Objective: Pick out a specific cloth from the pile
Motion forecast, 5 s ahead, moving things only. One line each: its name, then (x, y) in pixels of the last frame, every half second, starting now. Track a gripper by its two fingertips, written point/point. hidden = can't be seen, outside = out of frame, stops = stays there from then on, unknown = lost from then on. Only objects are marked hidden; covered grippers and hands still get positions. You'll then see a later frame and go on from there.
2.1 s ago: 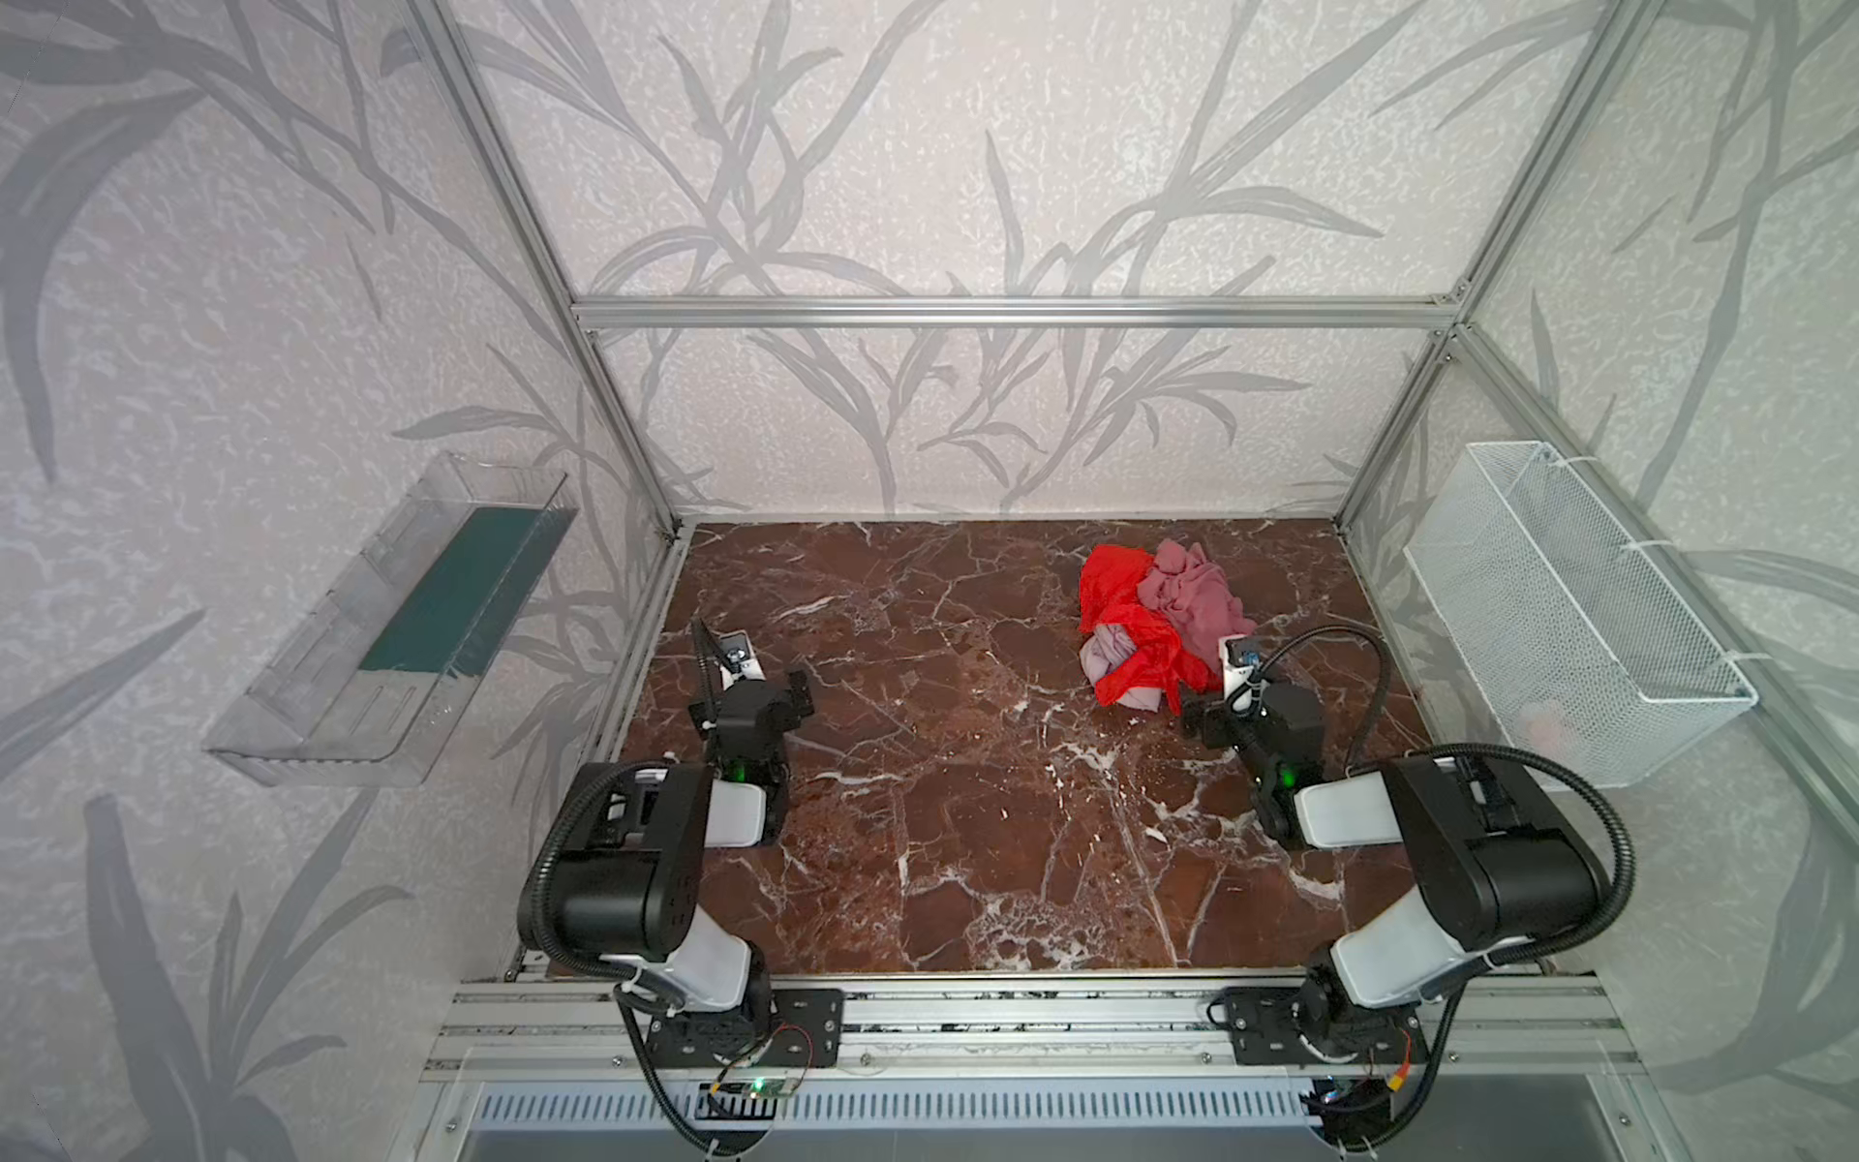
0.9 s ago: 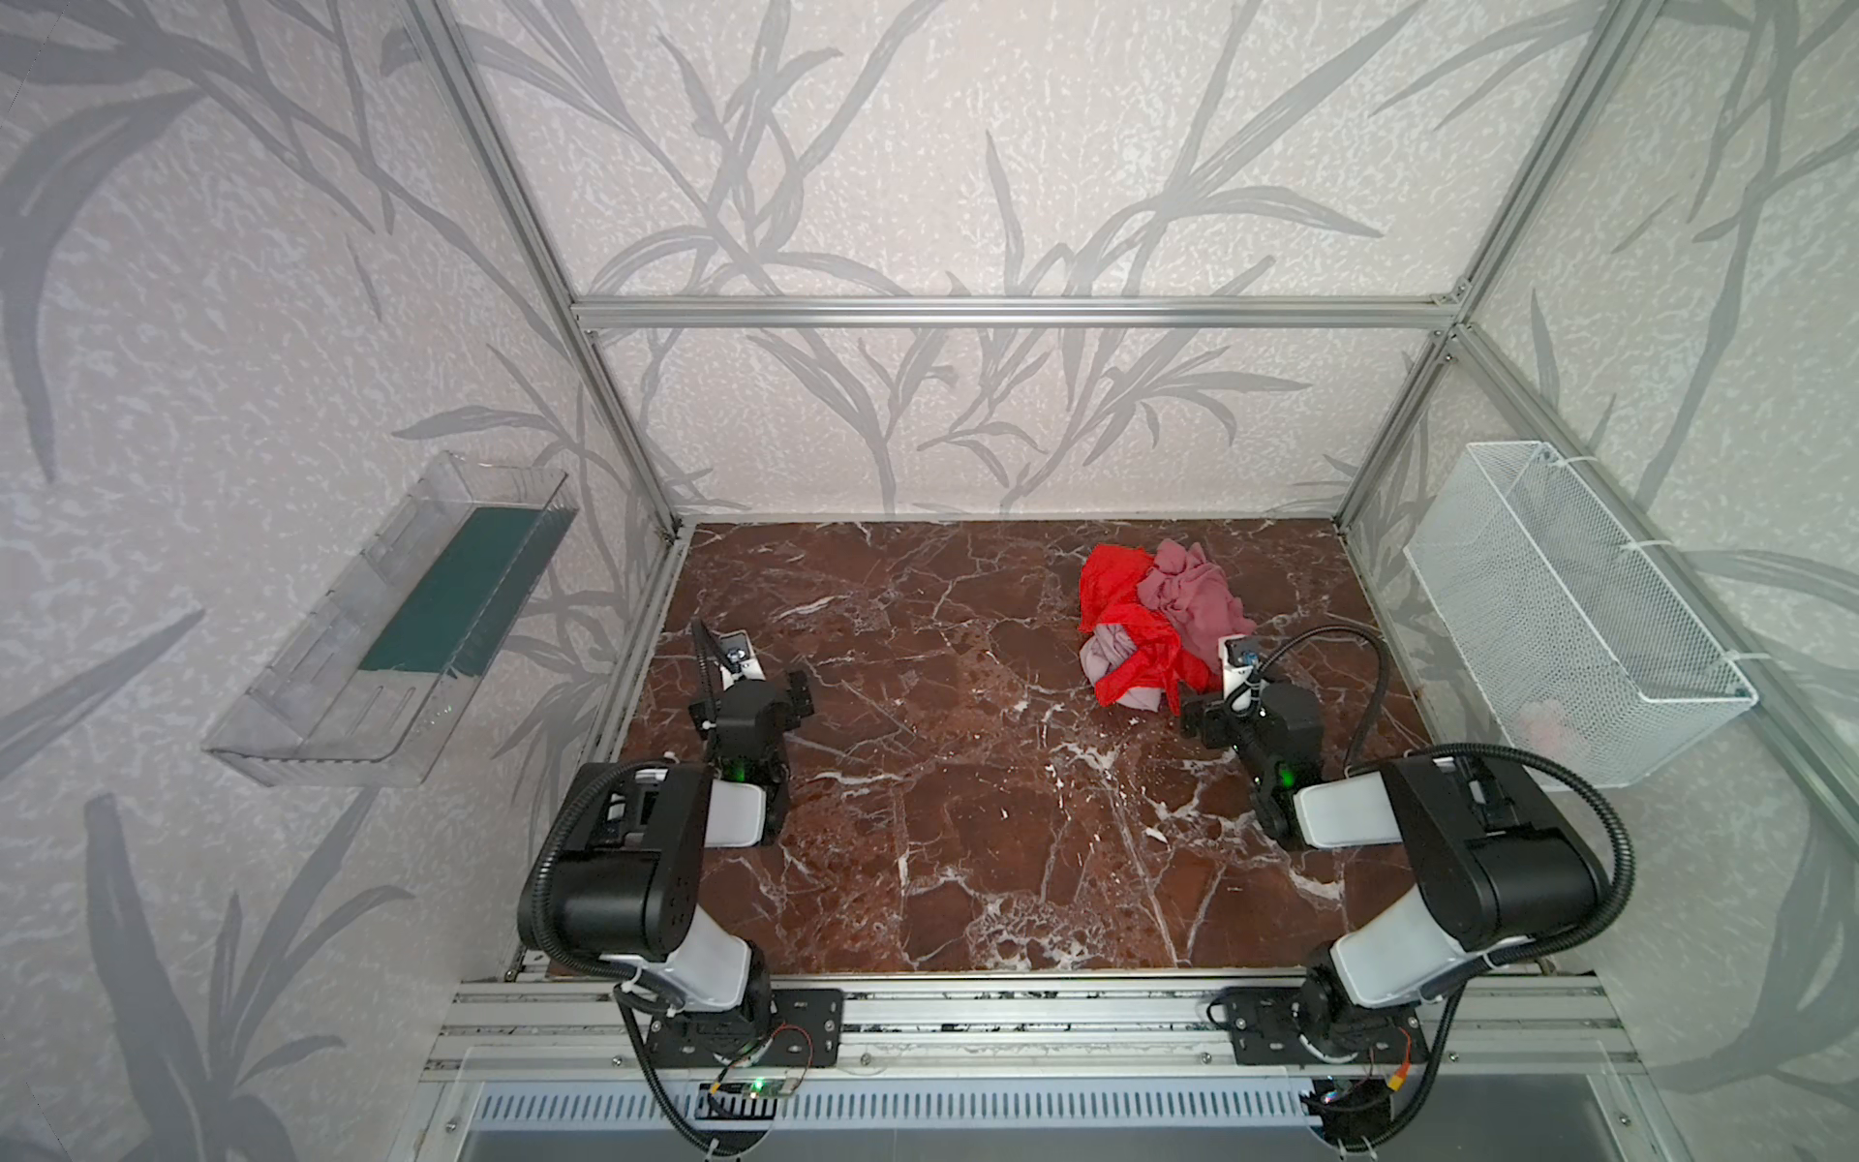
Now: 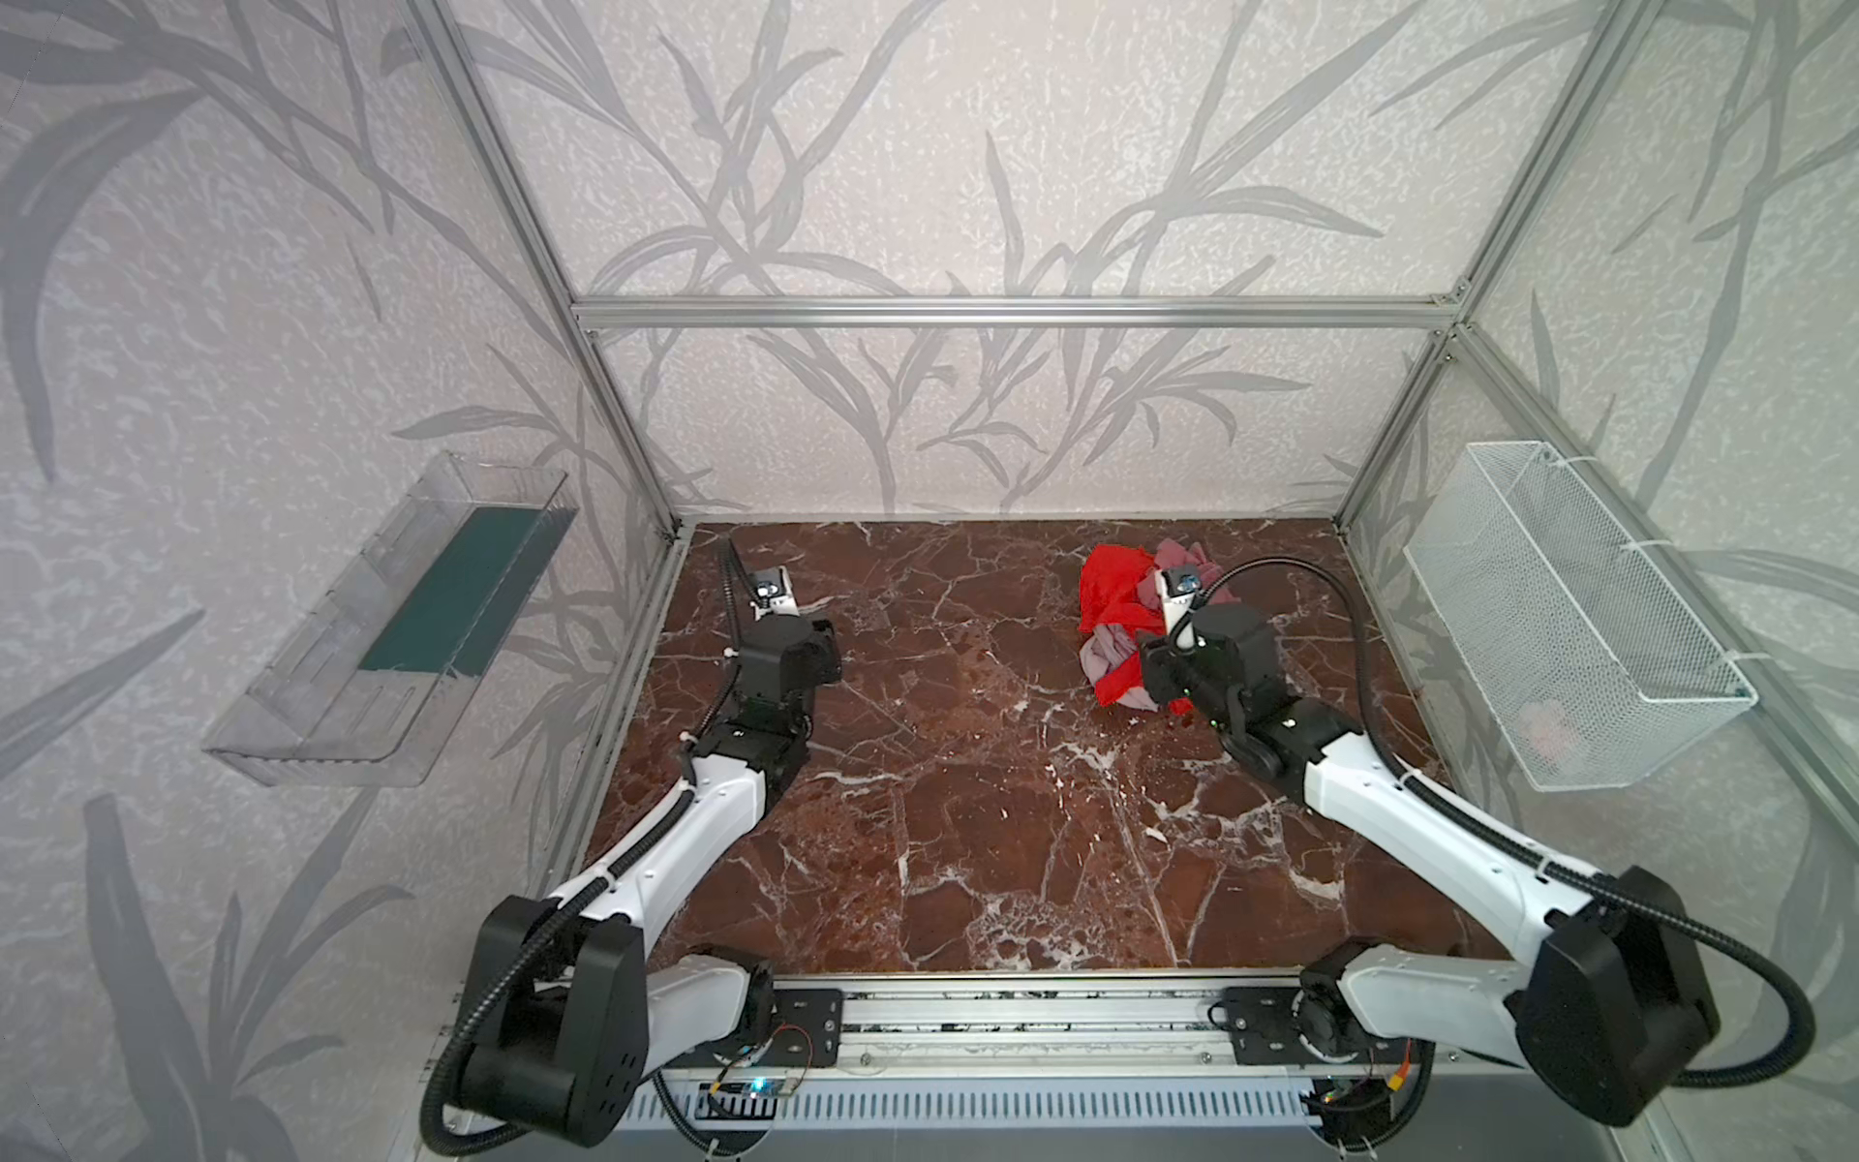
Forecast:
pale pink cloth: (1121, 662) (1121, 662) (1121, 662) (1121, 662) (1121, 662) (1121, 662) (1121, 657) (1121, 646) (1139, 620) (1151, 605) (1153, 595)
red cloth: (1142, 630) (1142, 630) (1142, 630) (1142, 630) (1142, 630) (1142, 630) (1147, 635) (1158, 644) (1177, 652) (1192, 650) (1194, 639)
robot's left gripper: (774, 620)/(817, 612) (792, 643)/(833, 634) (795, 645)/(836, 637) (799, 648)/(840, 639) (799, 646)/(840, 639) (799, 648)/(839, 639) (801, 648)/(839, 639) (809, 626)/(845, 616) (810, 613)/(845, 603) (814, 605)/(849, 595) (817, 599)/(852, 589)
robot's right gripper: (1137, 633)/(1176, 622) (1076, 674)/(1098, 665) (1077, 675)/(1096, 666) (1073, 667)/(1090, 659) (1083, 664)/(1103, 654) (1086, 658)/(1087, 657) (1099, 646)/(1100, 645) (1135, 596)/(1136, 596) (1170, 555)/(1170, 555) (1178, 496)/(1179, 495) (1177, 437)/(1178, 437)

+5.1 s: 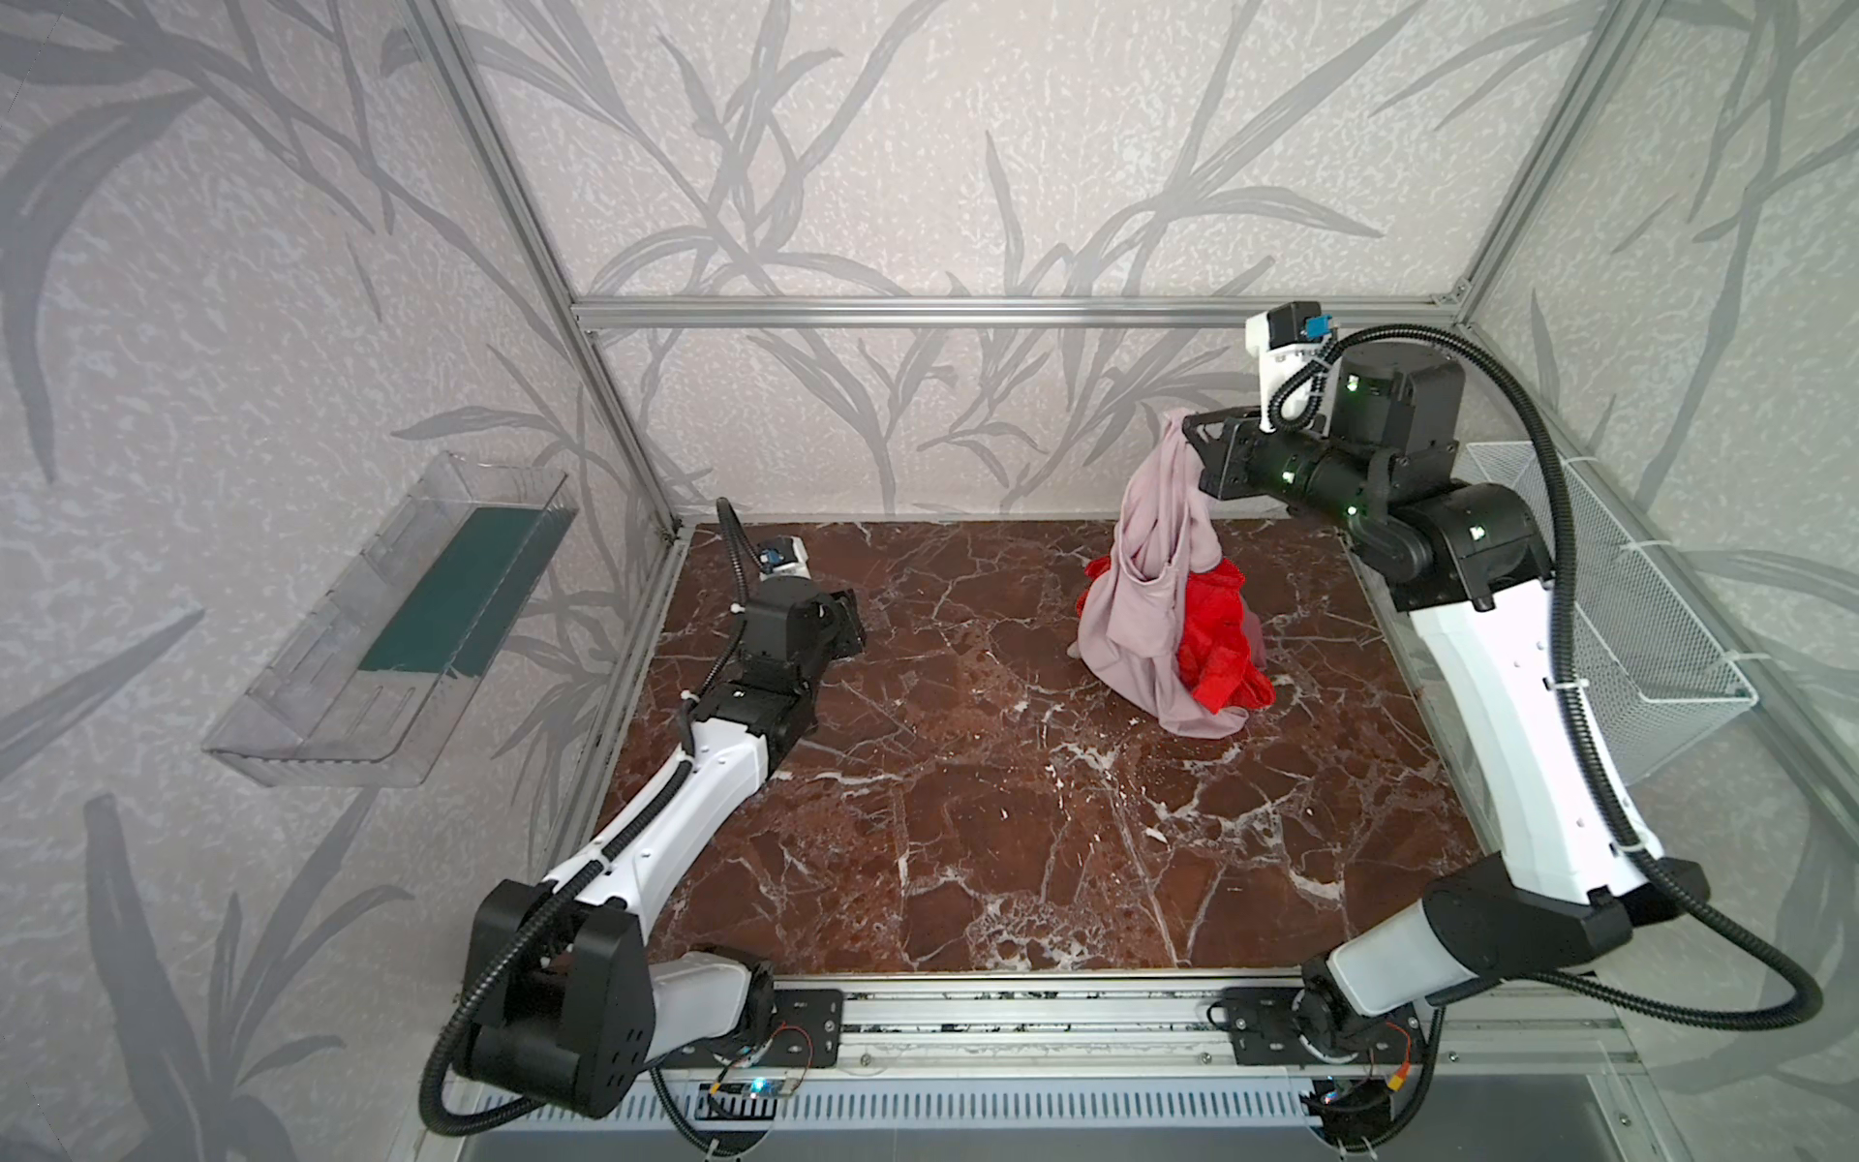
pale pink cloth: (1153, 593) (1156, 575) (1127, 593) (1092, 612) (973, 676) (887, 728) (886, 753) (892, 773) stops
red cloth: (1194, 636) (1136, 657) (1142, 683) (1142, 666) stops
robot's left gripper: (817, 600)/(852, 590) (815, 593)/(850, 583) (803, 589)/(837, 579) (776, 598)/(811, 586) (752, 621)/(789, 611) (728, 640)/(765, 629) (738, 651)/(775, 641) (757, 650)/(799, 641) (848, 676)/(884, 672) (942, 752)/(976, 760) (950, 794)/(989, 806)
robot's right gripper: (1181, 422)/(1181, 422) (1199, 381)/(1200, 381) (1193, 372)/(1193, 372) (1112, 399)/(1112, 398) (918, 485)/(918, 485) (815, 536)/(816, 535) (787, 595)/(787, 594) (789, 643)/(823, 634) (921, 629)/(954, 617) (1083, 707)/(1120, 694) (1127, 743)/(1168, 731)

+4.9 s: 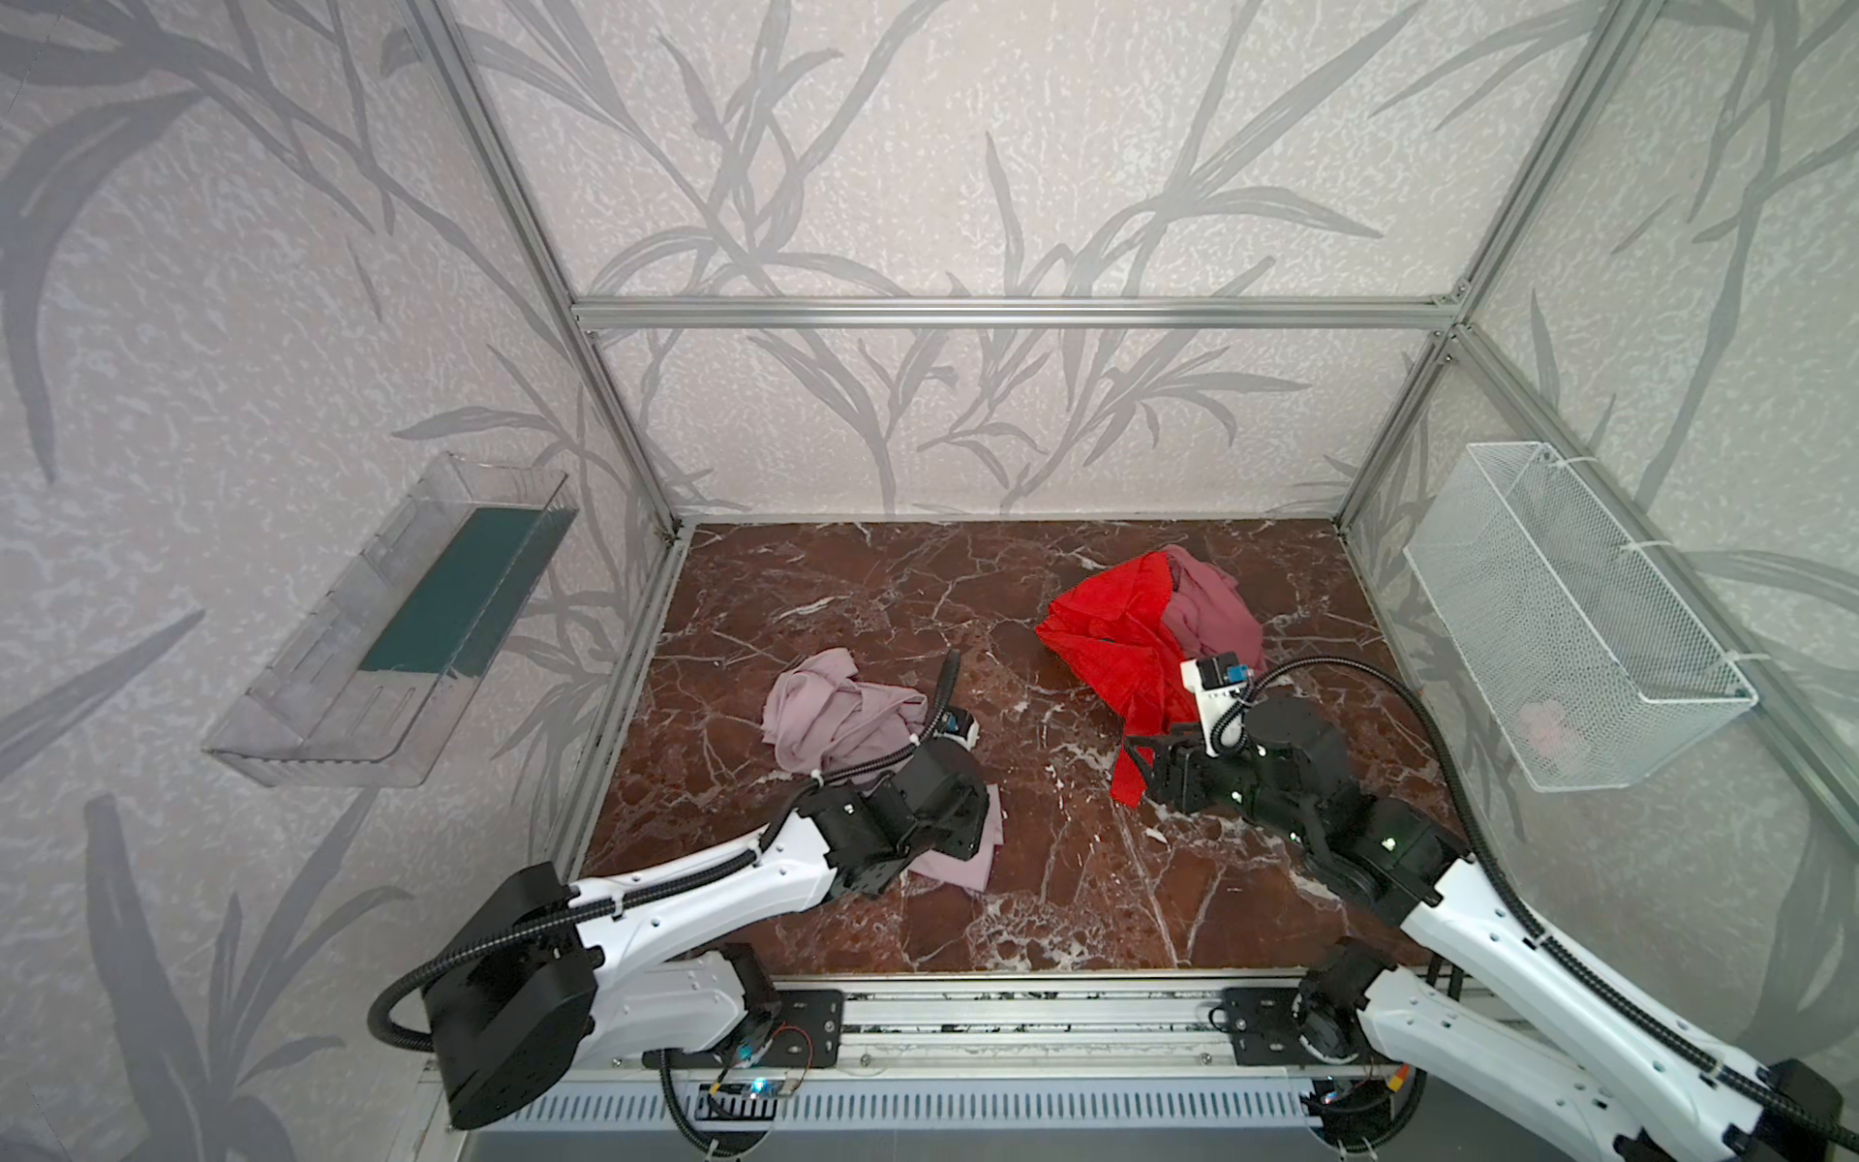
pale pink cloth: (892, 773) (892, 773) (892, 773) (892, 773) (903, 759) (923, 727) (899, 717) (871, 729) stops
robot's left gripper: (951, 791)/(989, 803) (961, 804)/(996, 818) (973, 830)/(1007, 846) (985, 828)/(999, 835) (1007, 806)/(1007, 806) (973, 686)/(973, 686) (871, 642)/(871, 642) (803, 687)/(803, 687) (767, 691)/(795, 677) (854, 684)/(884, 679) (900, 708)/(936, 707)

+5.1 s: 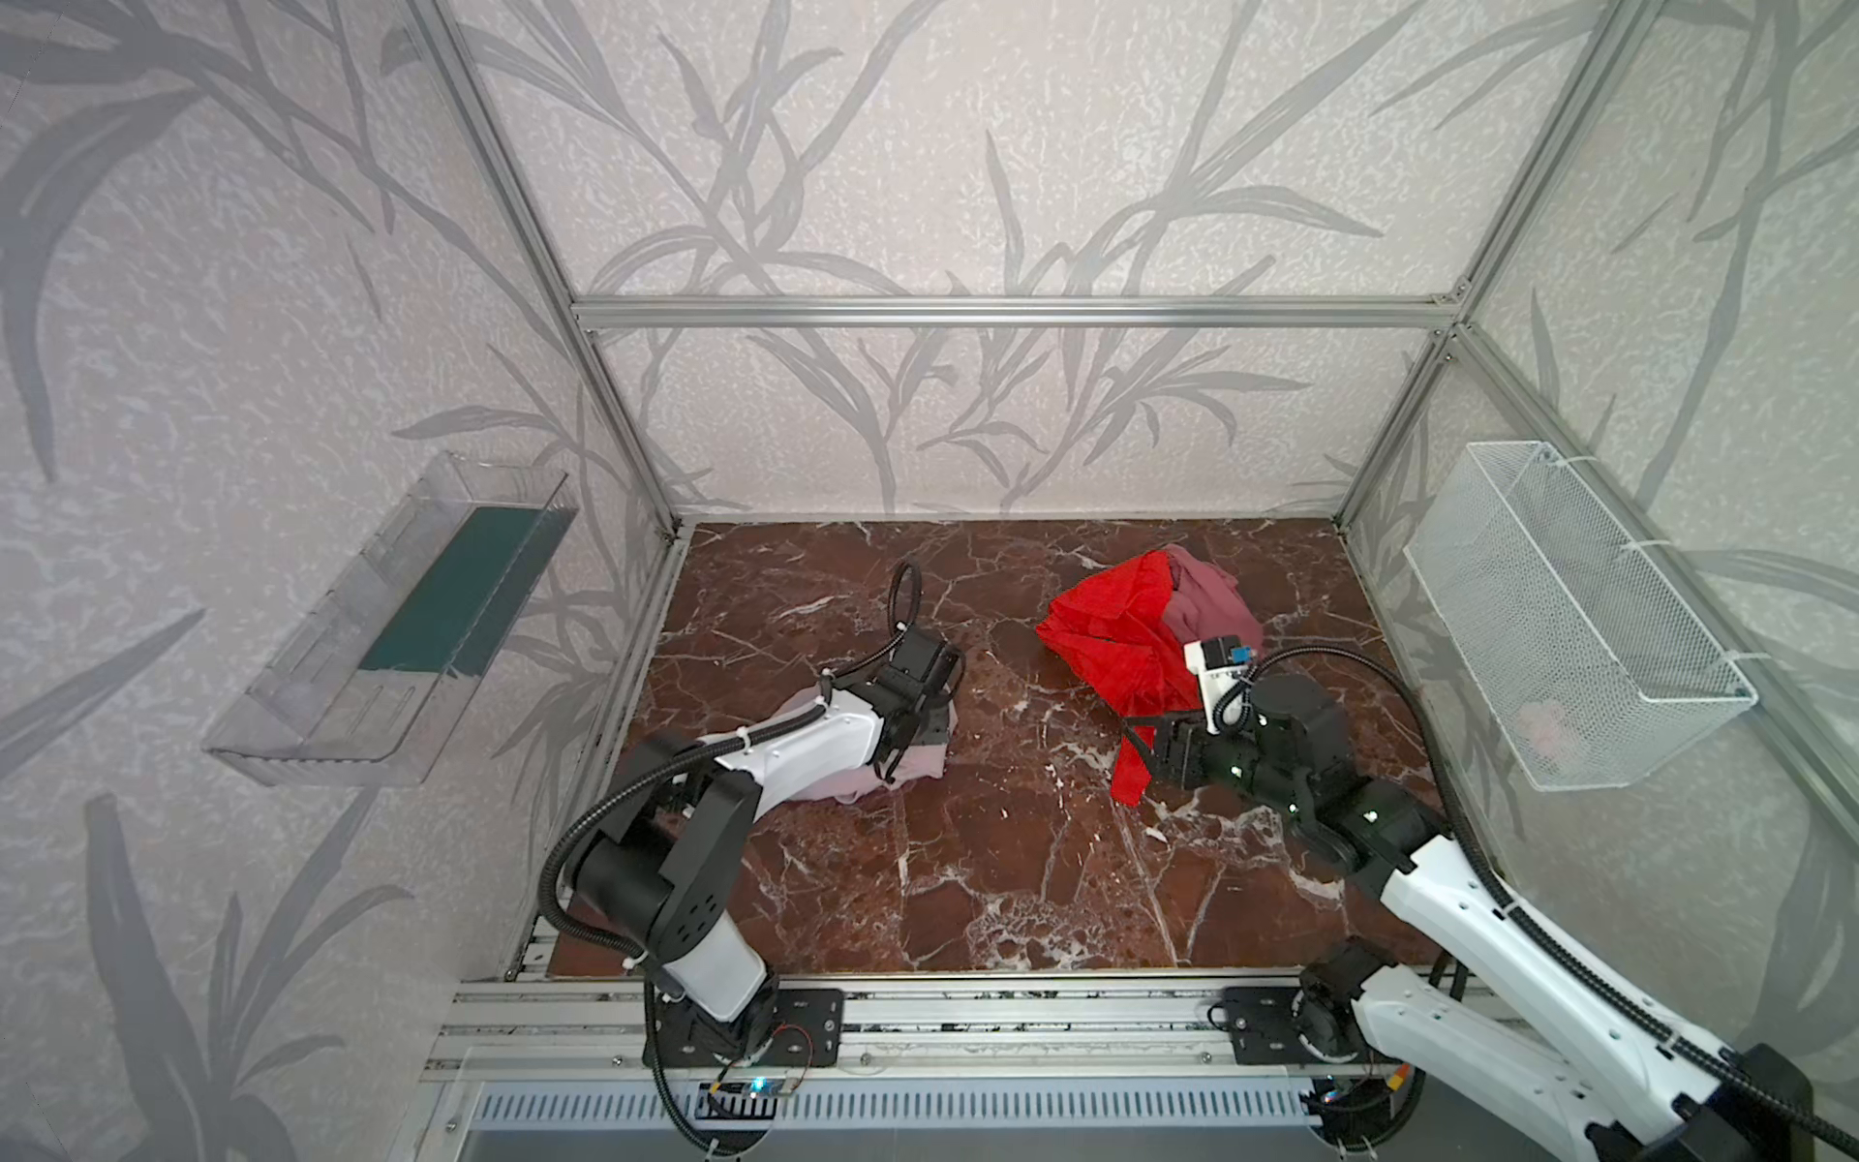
pale pink cloth: (869, 729) (860, 730) (816, 735) (799, 723) (794, 715) (787, 701) stops
robot's left gripper: (902, 712)/(936, 711) (905, 715)/(905, 715) (840, 685)/(841, 685) (820, 662)/(820, 662) (816, 713)/(816, 713) (784, 660)/(785, 660) (823, 636)/(823, 636) (813, 654)/(856, 644) (778, 666)/(829, 658) (742, 671)/(793, 661) (738, 678)/(787, 669)
robot's right gripper: (1122, 724)/(1158, 718) (1122, 727)/(1157, 722) (1114, 724)/(1151, 719) (1107, 713)/(1142, 708) (1095, 714)/(1129, 711) (1087, 695)/(1121, 692) (1095, 691)/(1130, 688) (1192, 659)/(1233, 662) (1230, 681)/(1283, 686) (1229, 706)/(1287, 708) (1214, 687)/(1274, 686)

